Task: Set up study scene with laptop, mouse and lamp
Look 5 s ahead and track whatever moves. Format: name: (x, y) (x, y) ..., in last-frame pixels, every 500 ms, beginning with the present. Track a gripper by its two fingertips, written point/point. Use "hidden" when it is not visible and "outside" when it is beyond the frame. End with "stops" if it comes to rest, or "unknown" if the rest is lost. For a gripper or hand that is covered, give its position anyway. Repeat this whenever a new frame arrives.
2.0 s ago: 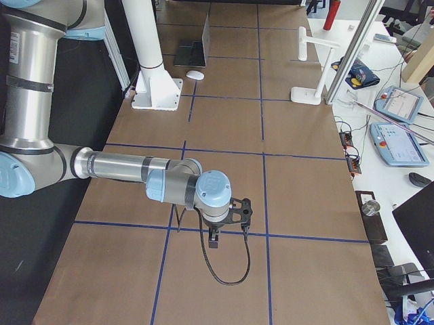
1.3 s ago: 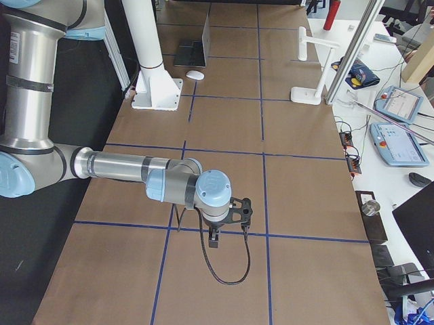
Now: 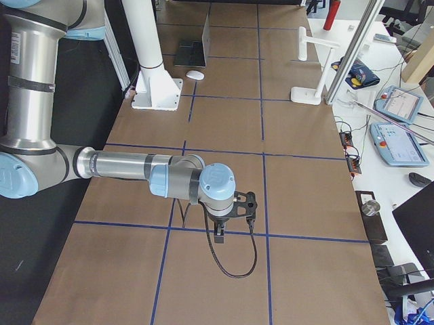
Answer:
robot's left gripper: outside outside outside outside outside (209, 7)/(222, 10) (205, 15)/(219, 17) (201, 20)/(214, 21) (197, 22)/(210, 24) (196, 24)/(209, 25) (201, 26)/(203, 26)
robot's right gripper: (222, 210)/(221, 236) (229, 207)/(228, 232) (229, 207)/(228, 233) (229, 206)/(228, 232) (228, 204)/(227, 229) stops

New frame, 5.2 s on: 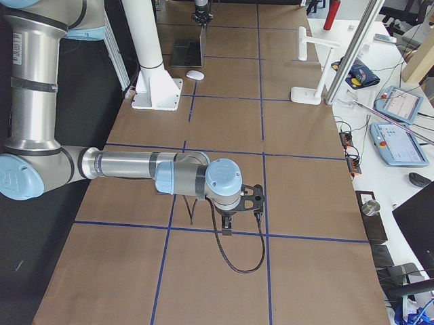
open grey laptop: (191, 48) (205, 49) (220, 50) (232, 53) (237, 63) (243, 72) (248, 81) (251, 87) stops
robot's left gripper: (203, 26)/(204, 26) (212, 18)/(212, 17) (226, 14)/(227, 14) (246, 25)/(247, 25) (257, 35)/(258, 35) (261, 48)/(262, 47) (263, 56)/(264, 56) (265, 62)/(266, 62) (265, 65)/(265, 65) (259, 66)/(269, 64) (254, 60)/(271, 57)

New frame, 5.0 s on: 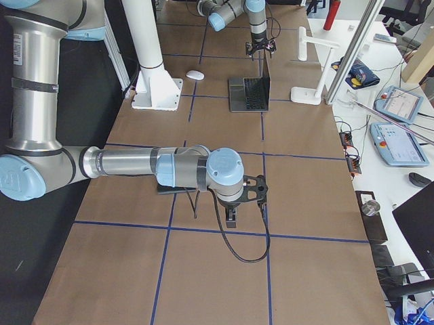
black mouse pad: (176, 180) (176, 180) (176, 180) (176, 180) (176, 180) (176, 180) (176, 180) (176, 180) (176, 180) (177, 181) (185, 174)
robot's left gripper: (254, 59)/(270, 56) (244, 49)/(259, 50) (232, 38)/(243, 42) (228, 37)/(237, 42) (218, 38)/(225, 44) (208, 37)/(212, 44) (204, 39)/(207, 47) stops
robot's right gripper: (233, 195)/(233, 221) (235, 190)/(235, 216) (238, 170)/(235, 194) (228, 163)/(224, 184) (214, 162)/(210, 181) (206, 161)/(202, 178) (193, 167)/(189, 184) (183, 178)/(179, 194) (179, 185)/(176, 200) (178, 190)/(177, 195) (178, 190)/(178, 190)

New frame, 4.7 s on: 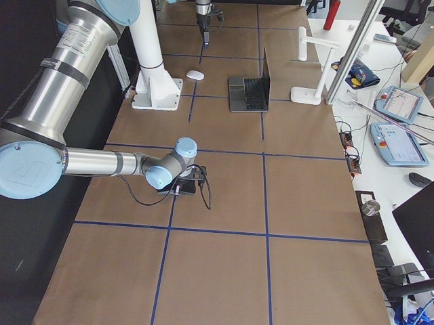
black mouse pad: (177, 181) (191, 169) (204, 156) (218, 142) (233, 128) (244, 118) (247, 118) (247, 120) stops
robot's left gripper: (203, 40)/(206, 47) (203, 39)/(206, 47) (204, 40)/(206, 47) (204, 40)/(207, 47) (204, 40)/(207, 48) (205, 40)/(208, 47) (205, 39)/(208, 47) (205, 40)/(208, 48) (206, 40)/(206, 49) (206, 49)/(203, 57) (202, 59)/(199, 66)
robot's right gripper: (177, 191)/(177, 192) (182, 183)/(182, 183) (202, 160)/(202, 160) (219, 136)/(219, 137) (233, 127)/(233, 127) (244, 120)/(244, 120) (246, 120)/(246, 120) (247, 115)/(249, 122) (253, 112)/(255, 128) (261, 116)/(262, 133) (261, 123)/(264, 140)

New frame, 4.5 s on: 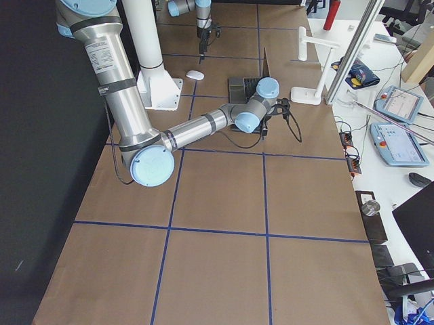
white computer mouse: (195, 75) (195, 75) (195, 75) (195, 75) (195, 75) (196, 75) (204, 73) (210, 71) hidden hidden hidden
robot's left gripper: (205, 51)/(203, 58) (202, 59)/(198, 66) (194, 65)/(191, 73) (194, 69)/(190, 77) (195, 71)/(192, 79) (196, 73)/(194, 78) (200, 69)/(199, 75) (211, 71)/(210, 76) (221, 80)/(221, 86) (233, 91)/(233, 97) (240, 103)/(240, 109)
robot's right gripper: (261, 117)/(262, 134) (261, 124)/(265, 140) (261, 129)/(265, 146) (260, 130)/(264, 147) (259, 131)/(264, 148) (259, 132)/(264, 149) (259, 131)/(264, 148) (258, 134)/(262, 151) (252, 142)/(257, 160) (249, 146)/(254, 163) (249, 146)/(254, 164)

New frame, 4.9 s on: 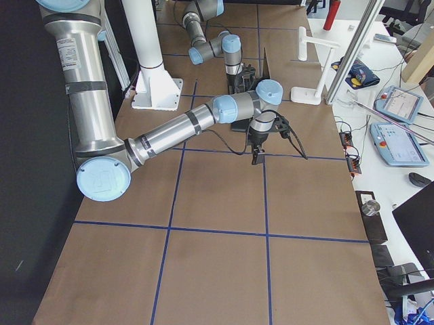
robot's left gripper: (238, 100)/(238, 107) (244, 107)/(244, 113) (246, 111)/(246, 117) (247, 112)/(247, 118) (247, 109)/(248, 117) (245, 99)/(247, 107) (233, 79)/(234, 86) (228, 58)/(227, 65) (228, 40)/(226, 47) (231, 23)/(230, 30) (234, 9)/(233, 16)
robot's right gripper: (249, 146)/(254, 164) (248, 146)/(254, 164) (249, 146)/(254, 164) (249, 147)/(254, 164) (249, 147)/(254, 164) (251, 149)/(256, 167) (251, 149)/(256, 166) (250, 157)/(254, 175) (240, 179)/(242, 200) (234, 208)/(236, 232) (232, 217)/(233, 242)

